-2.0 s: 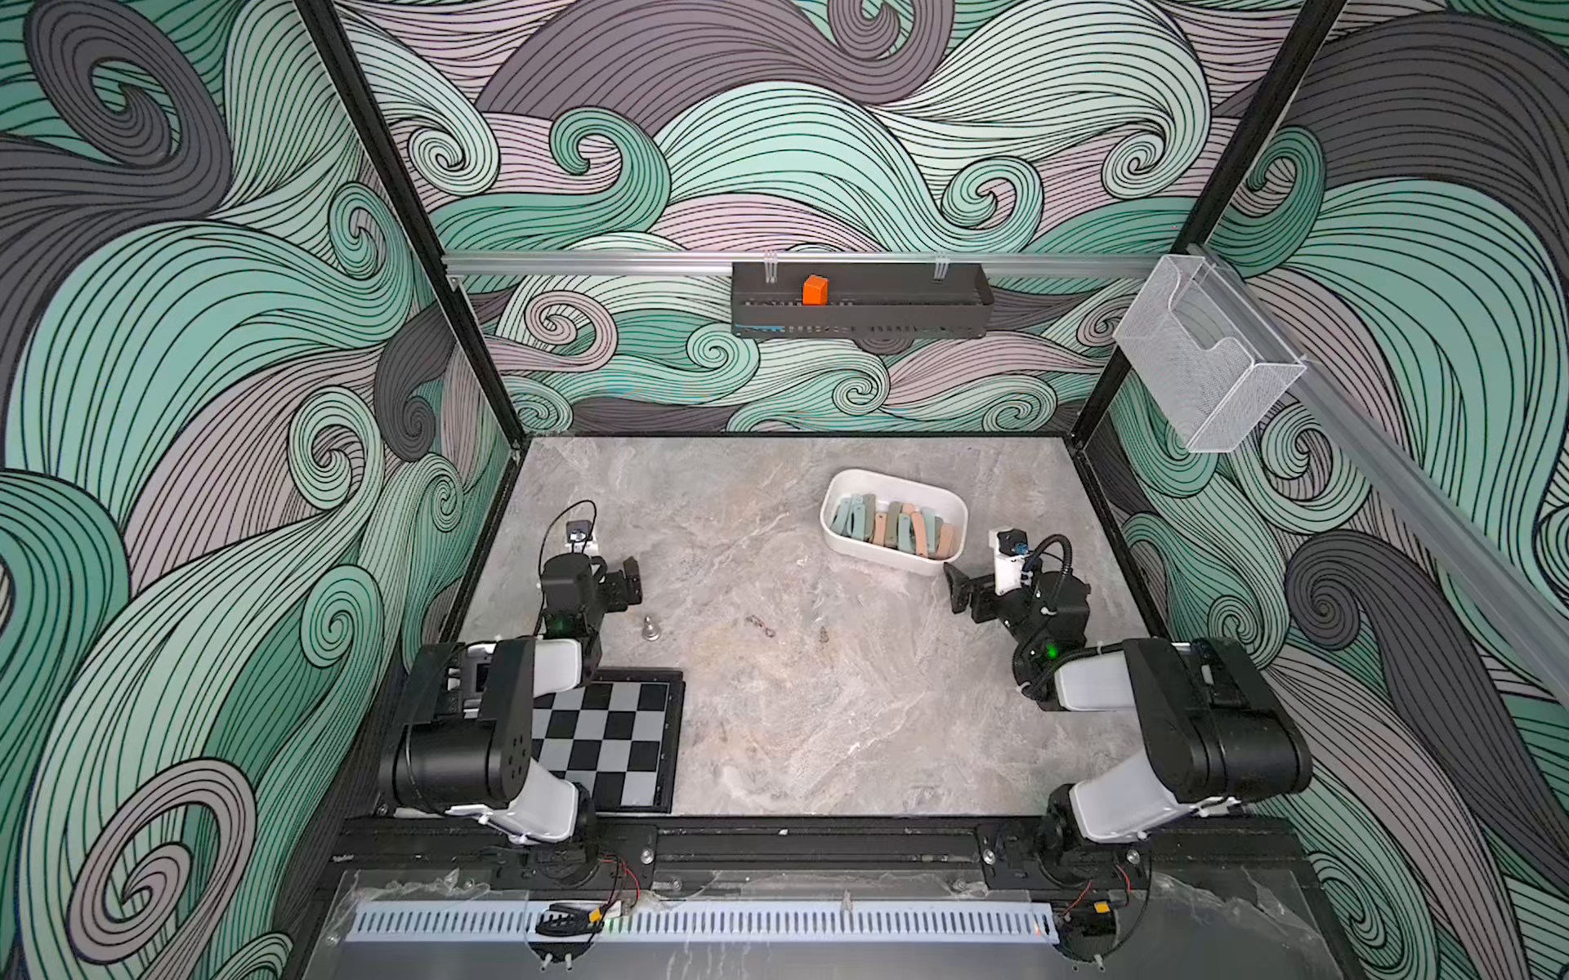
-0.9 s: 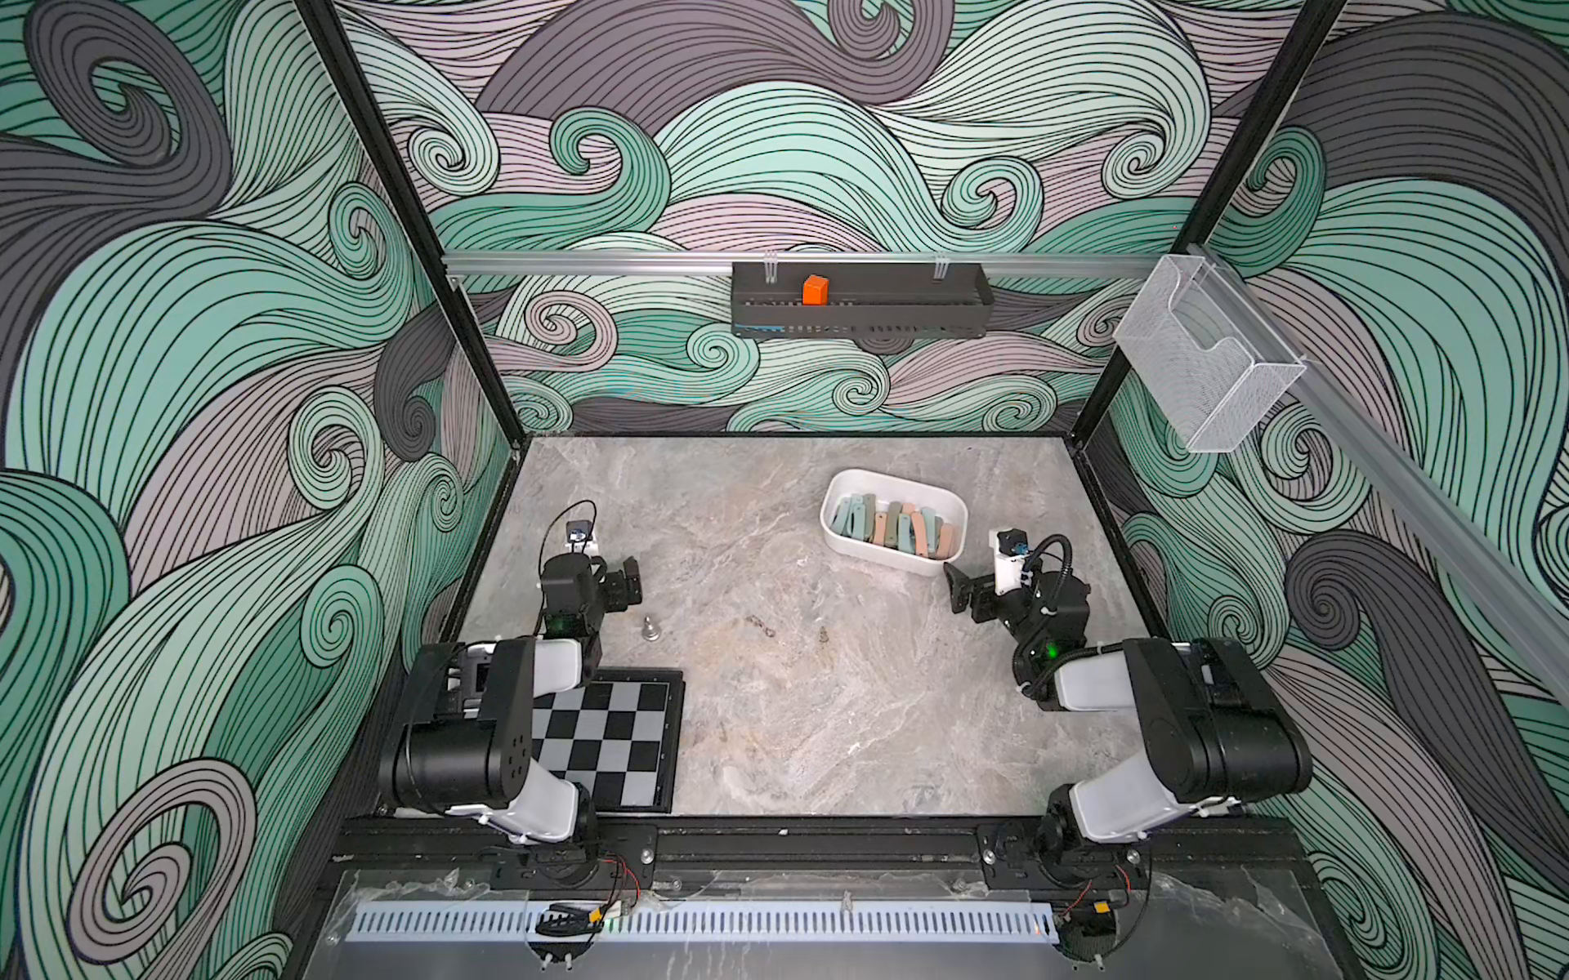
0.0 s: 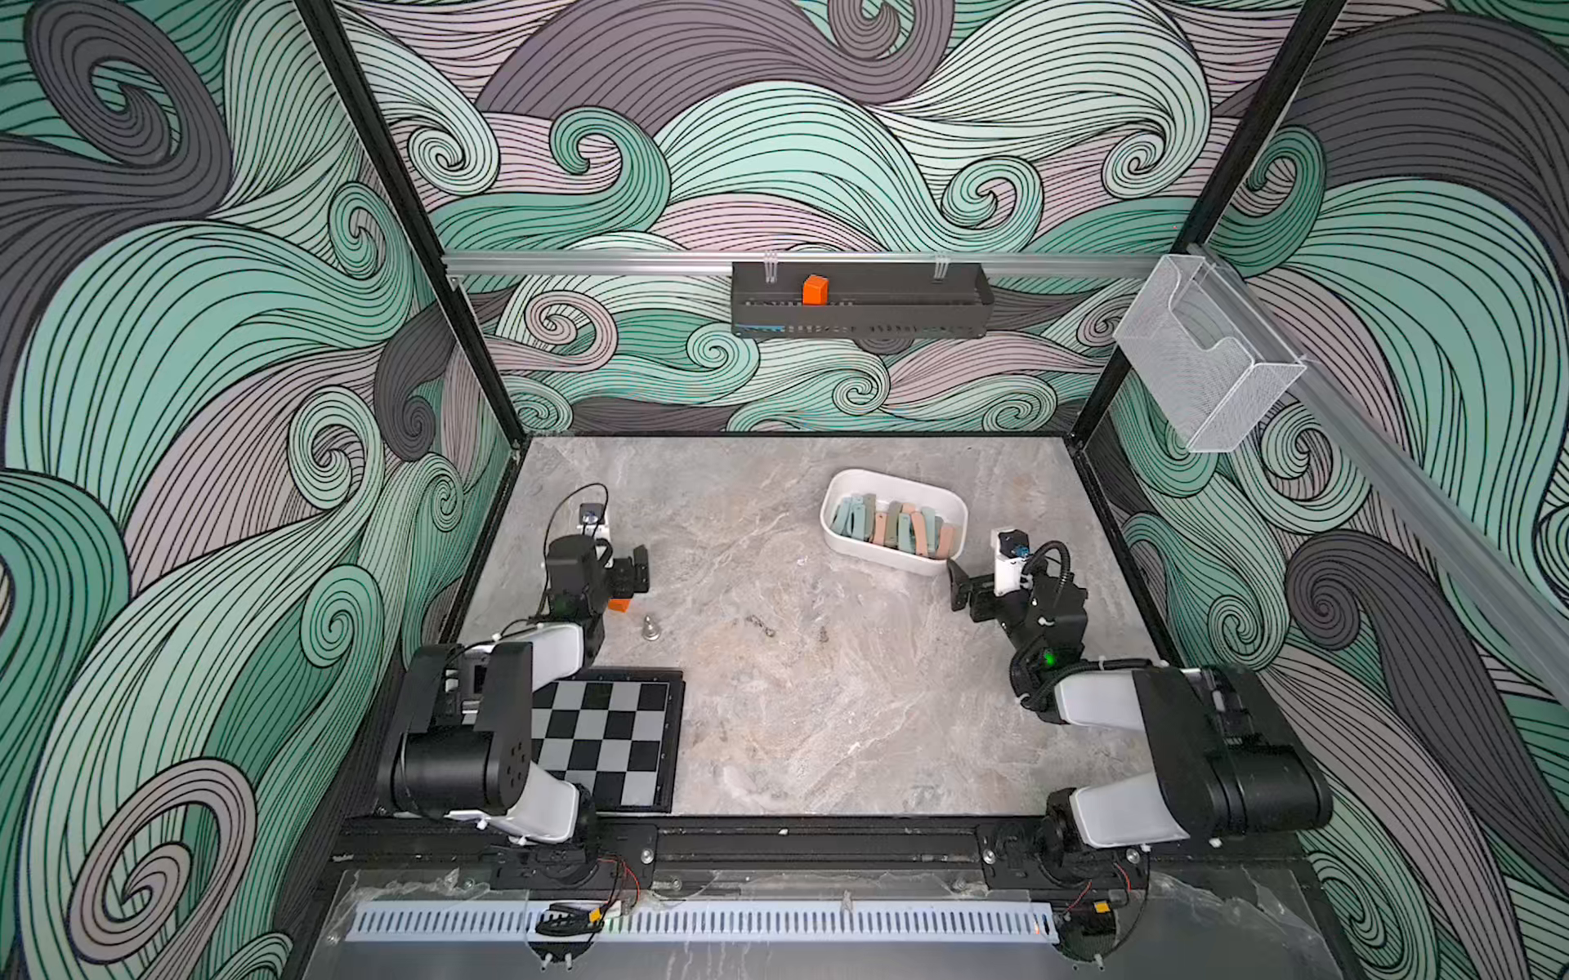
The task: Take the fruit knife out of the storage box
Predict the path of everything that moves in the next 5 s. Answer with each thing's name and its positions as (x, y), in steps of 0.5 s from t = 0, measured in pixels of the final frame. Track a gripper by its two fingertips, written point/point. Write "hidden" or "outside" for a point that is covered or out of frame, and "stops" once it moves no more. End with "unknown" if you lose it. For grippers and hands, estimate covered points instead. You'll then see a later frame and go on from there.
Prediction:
white storage box: (895, 522) (895, 522) (895, 522) (895, 522) (895, 522) (889, 524) (861, 540) (836, 584) (829, 593) stops
mint green fruit knife: (905, 529) (905, 529) (905, 529) (905, 529) (905, 529) (899, 531) (871, 548) (848, 591) (841, 600) stops
mint green fruit knife: (932, 532) (932, 532) (932, 532) (932, 532) (932, 532) (925, 533) (894, 544) (868, 581) stops
olive green fruit knife: (892, 524) (892, 524) (892, 524) (892, 524) (892, 524) (886, 526) (856, 543) (831, 587) (821, 595) stops
robot's left gripper: (586, 548)/(644, 549) (701, 494)/(758, 501) (787, 512)/(838, 507) (790, 546)/(837, 539) (799, 525)/(843, 518) (796, 530)/(828, 523) (783, 569)/(798, 566) (758, 643)/(778, 640) (720, 599)/(777, 596) (649, 629)/(716, 625) (614, 669)/(682, 661)
robot's right gripper: (949, 560)/(1005, 550) (987, 522)/(1055, 528) (953, 544)/(1016, 553) (948, 573)/(1011, 581) (941, 582)/(1004, 589) (941, 591)/(1002, 599) (934, 590)/(994, 598) (917, 593)/(975, 602) (874, 588)/(932, 584) (804, 614)/(856, 591) (788, 614)/(811, 598)

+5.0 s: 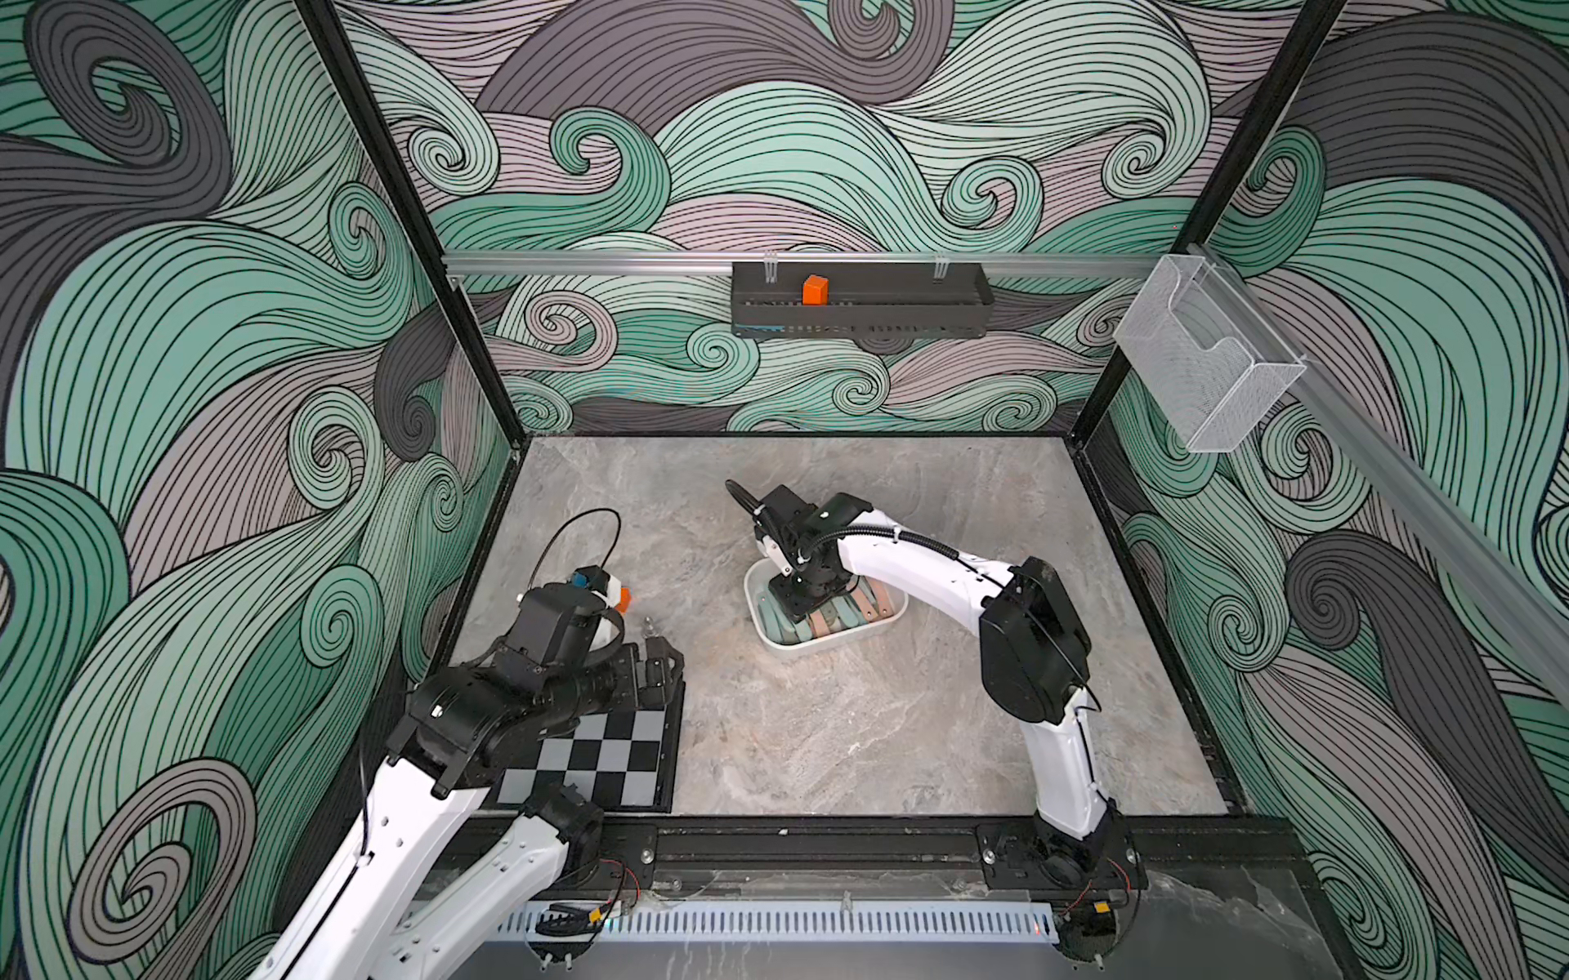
robot's left gripper: (614, 669)/(682, 661) (618, 675)/(686, 665) (618, 674)/(687, 664) (625, 670)/(693, 662) (626, 671)/(694, 663) (633, 661)/(701, 656) (648, 648)/(714, 644) (656, 643)/(721, 639) stops
robot's right gripper: (788, 614)/(811, 598) (789, 625)/(806, 613) (789, 620)/(800, 612) (785, 623)/(805, 609) (786, 616)/(795, 610) (783, 604)/(792, 598) (818, 594)/(839, 581) (832, 596)/(850, 586) (824, 599)/(839, 592) stops

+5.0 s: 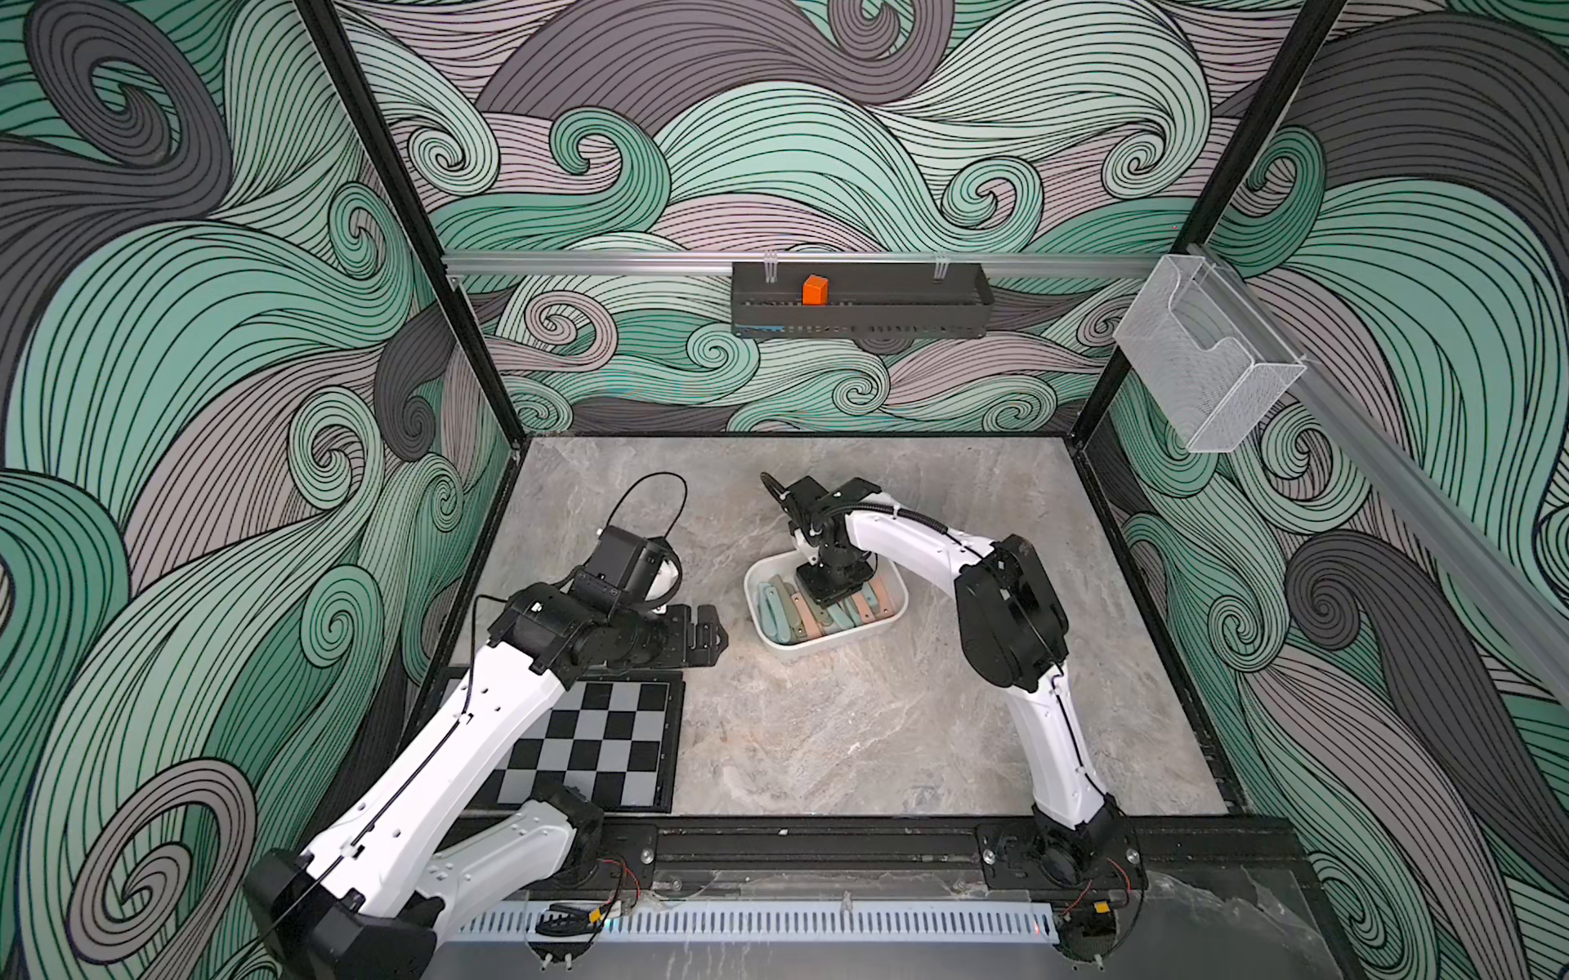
mint green fruit knife: (838, 603) (843, 600) (863, 571) (883, 541) (938, 551) (983, 559) stops
robot's left gripper: (661, 647)/(725, 641) (665, 636)/(729, 630) (671, 621)/(735, 619) (706, 583)/(767, 580) (752, 562)/(811, 559) (790, 578)/(850, 581) (786, 581)/(845, 586) (757, 578)/(819, 586) (682, 618)/(748, 624) (675, 646)/(739, 648) (677, 647)/(741, 648)
robot's right gripper: (825, 604)/(836, 599) (829, 599)/(839, 594) (831, 588)/(841, 583) (868, 539)/(880, 536) (956, 517)/(969, 517) (978, 553)/(991, 553) (973, 557)/(1005, 558) (948, 523)/(1006, 523) (853, 564)/(907, 552) (832, 601)/(869, 586) (844, 596)/(865, 588)

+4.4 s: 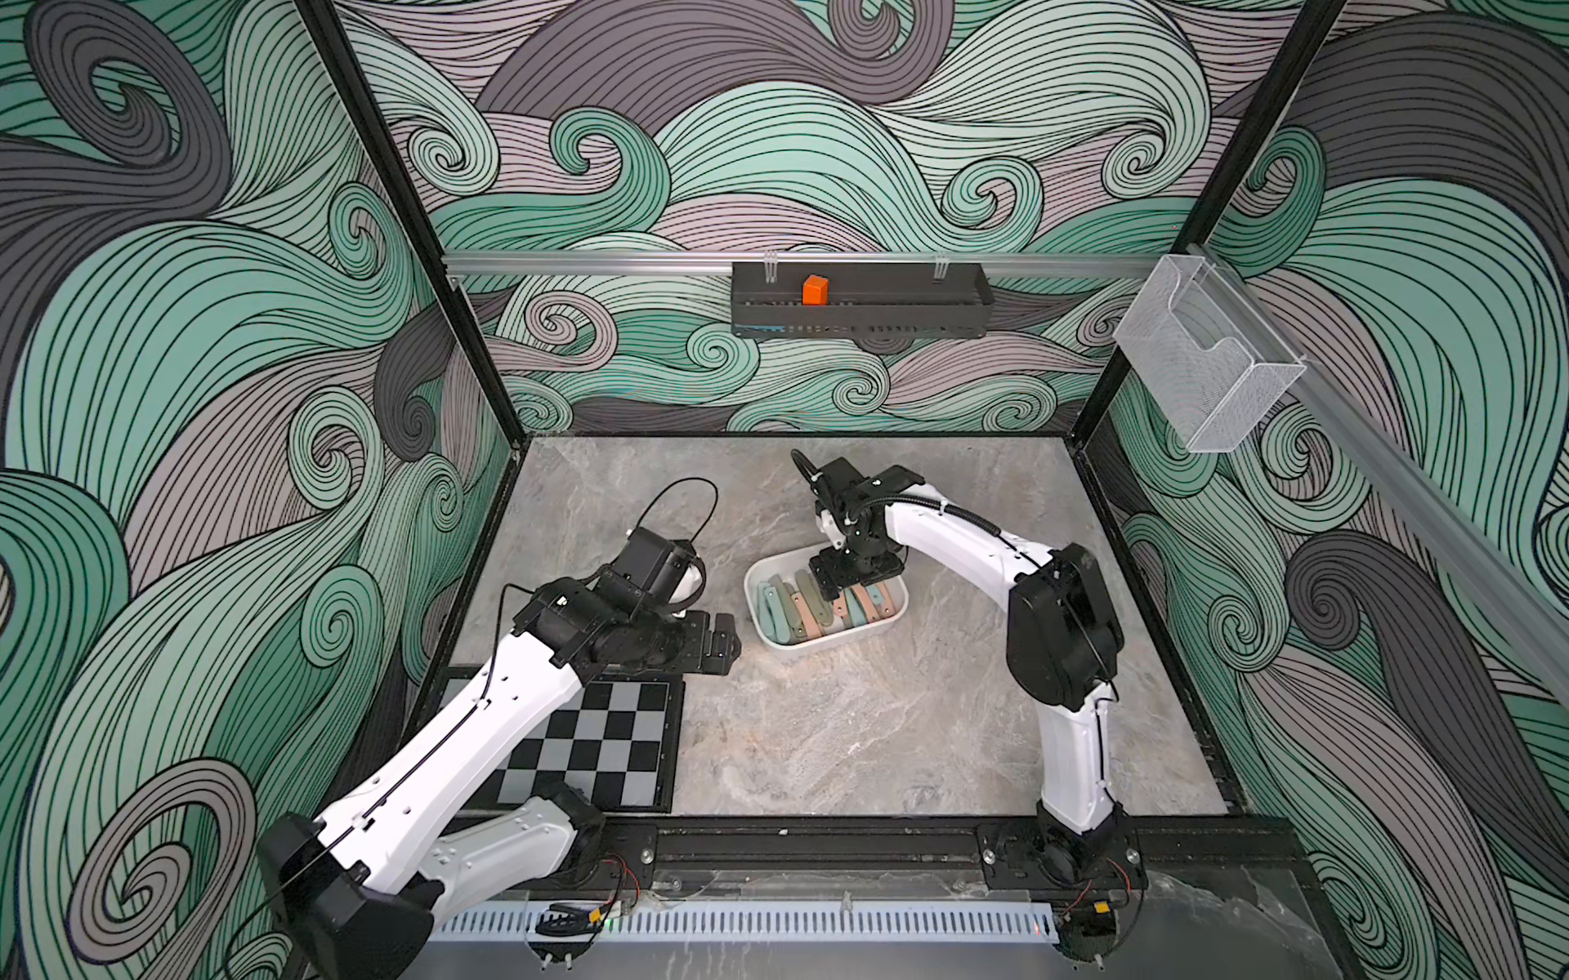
mint green fruit knife: (856, 595) (856, 595) (856, 595) (856, 595) (856, 595) (856, 595) (856, 595) (856, 595) (857, 595) (869, 586) (887, 570)
robot's left gripper: (673, 647)/(738, 649) (677, 647)/(741, 647) (682, 650)/(746, 650) (687, 649)/(750, 648) (688, 649)/(751, 648) (692, 651)/(755, 650) (696, 654)/(758, 652) (697, 655)/(759, 653) (697, 658)/(759, 654) (697, 658)/(759, 654) (705, 642)/(767, 639)
robot's right gripper: (826, 596)/(870, 579) (840, 596)/(862, 587) (854, 594)/(867, 589) (858, 591)/(868, 588) (855, 591)/(872, 586) (855, 588)/(868, 585) (852, 580)/(870, 575) (845, 581)/(863, 576) (850, 595)/(865, 590) (854, 592)/(865, 588) (854, 571)/(866, 567)

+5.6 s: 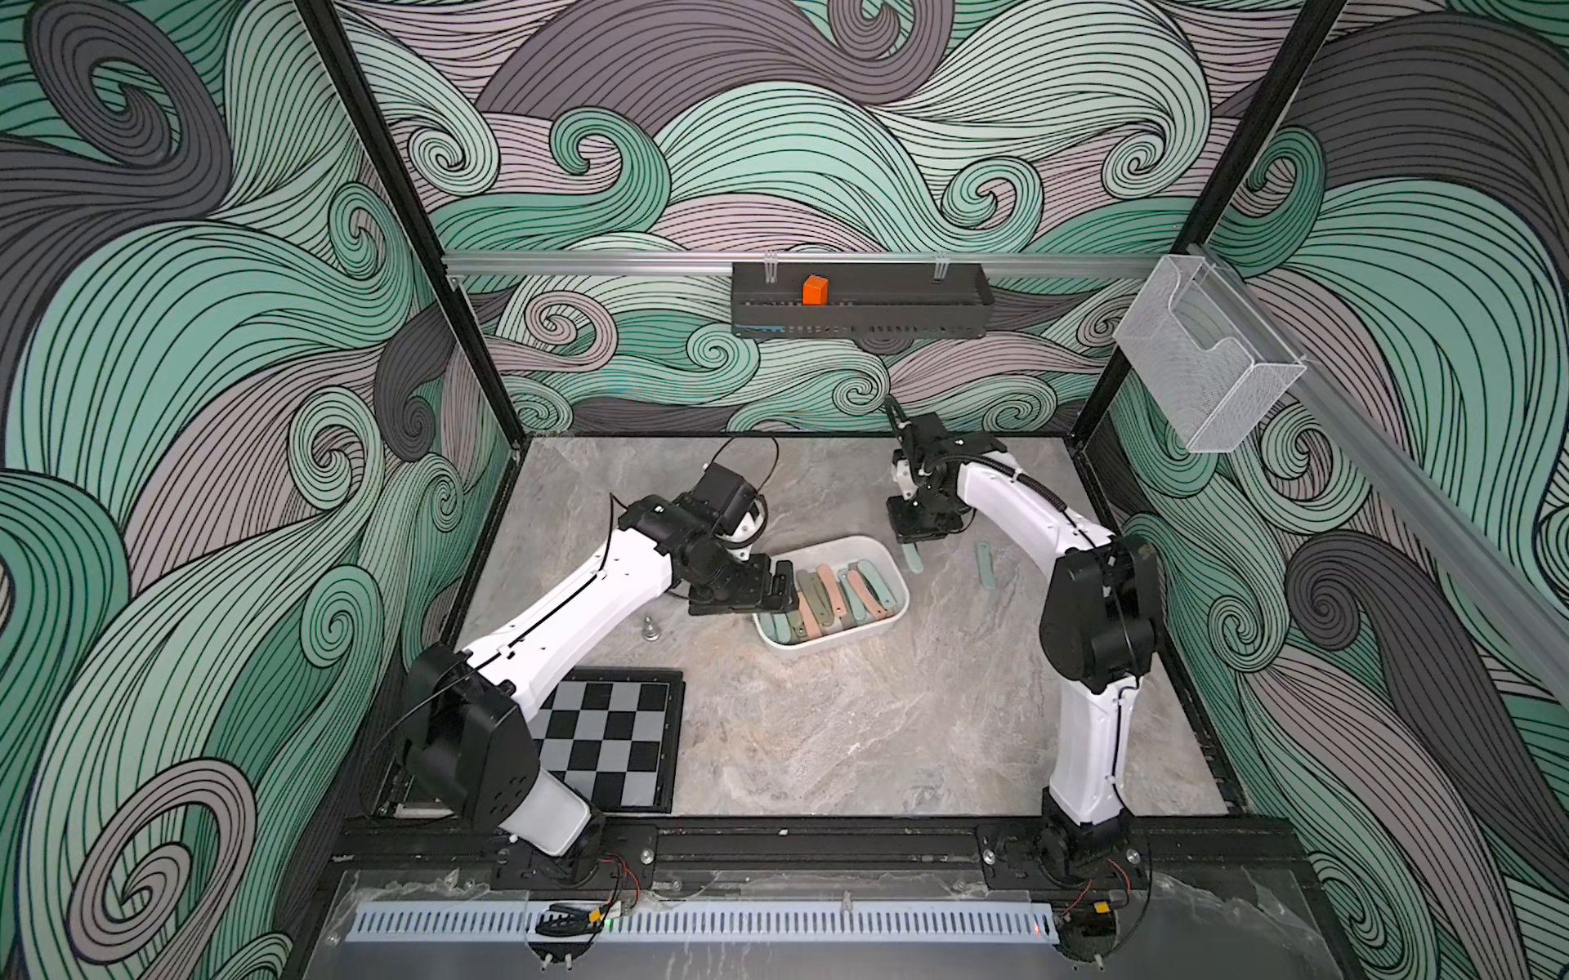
mint green fruit knife: (910, 551) (935, 557) (961, 562) (966, 565) hidden hidden hidden hidden (966, 566) stops
olive green fruit knife: (816, 598) (816, 598) (816, 598) (816, 598) (816, 598) (816, 598) (816, 598) (816, 595) (824, 571) (874, 525) (933, 518)
robot's left gripper: (736, 608)/(797, 606) (787, 583)/(846, 585) (792, 592)/(852, 594) (752, 578)/(811, 576) (690, 621)/(751, 615) (670, 652)/(731, 645) (669, 653)/(730, 646) (674, 651)/(735, 643) (689, 622)/(749, 614) (733, 563)/(789, 552) (770, 553)/(827, 549)
robot's right gripper: (901, 539)/(914, 537) (954, 545)/(967, 546) (956, 556)/(976, 557) (929, 528)/(961, 530) (835, 553)/(870, 547) (804, 599)/(826, 591) (809, 604)/(826, 597) (812, 602)/(823, 597) (814, 584)/(825, 579) (856, 524)/(868, 521) (935, 513)/(947, 513)

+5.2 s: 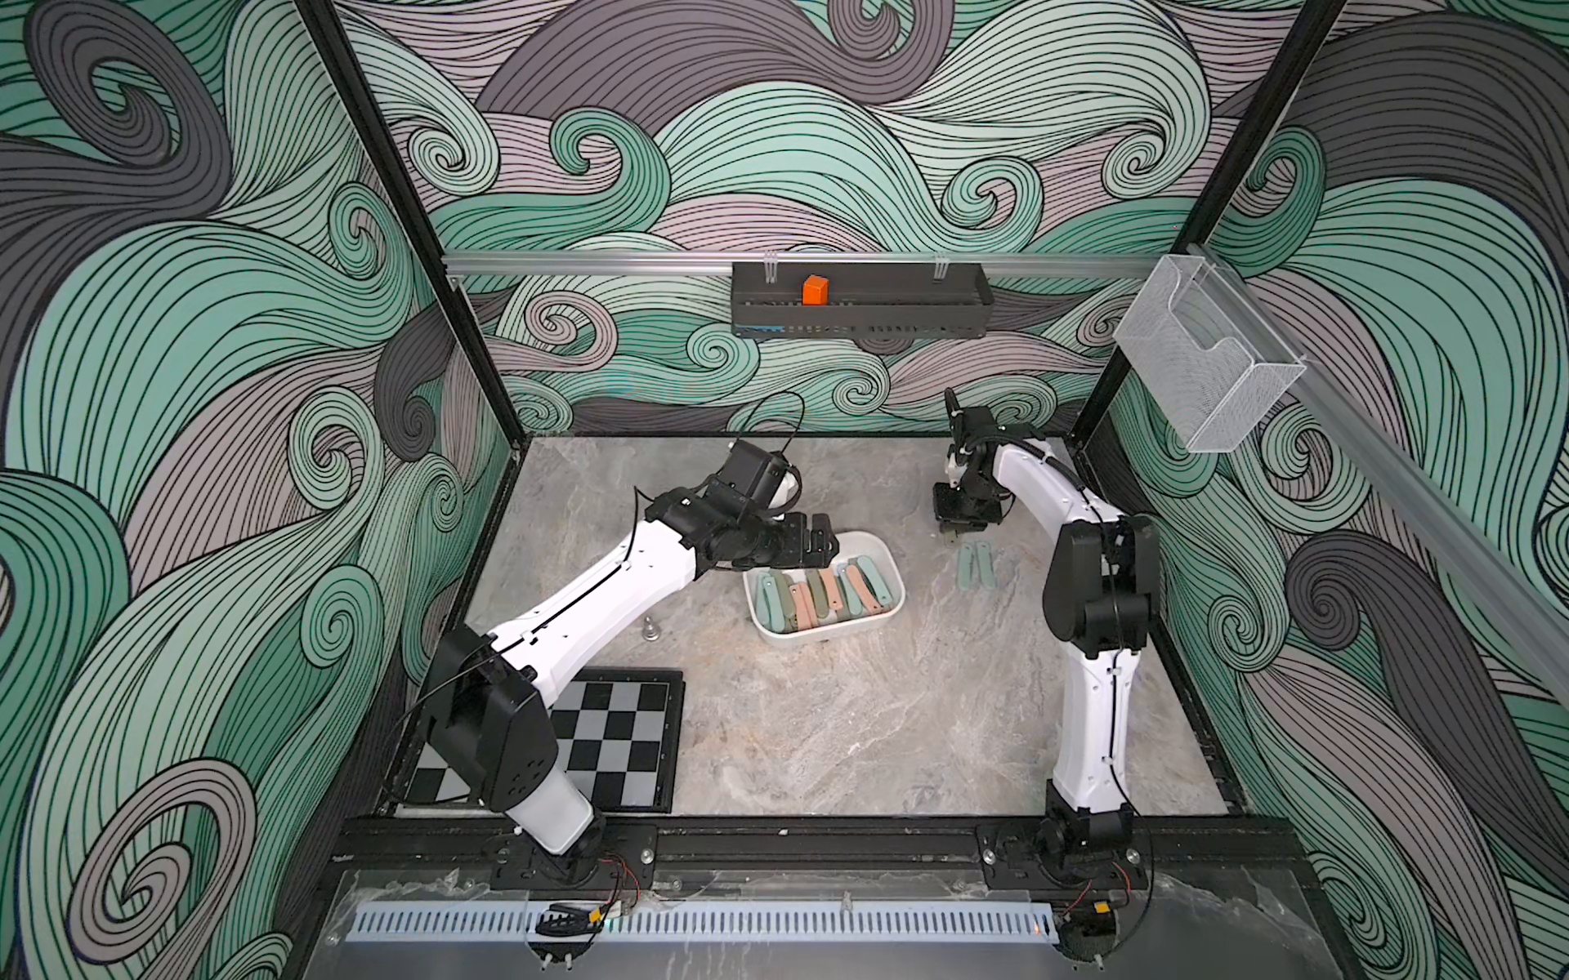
robot's left gripper: (778, 552)/(837, 549) (791, 567)/(852, 569) (778, 552)/(839, 556) (696, 547)/(759, 544) (656, 589)/(721, 583) (653, 594)/(717, 586) (656, 601)/(720, 594) (658, 603)/(722, 596) (662, 603)/(725, 596) (673, 599)/(734, 592) (675, 598)/(736, 591)
robot's right gripper: (942, 530)/(955, 530) (937, 554)/(951, 554) (915, 538)/(958, 538) (850, 538)/(903, 532) (826, 564)/(859, 556) (849, 603)/(870, 596) (853, 600)/(872, 594) (854, 594)/(863, 590) stops

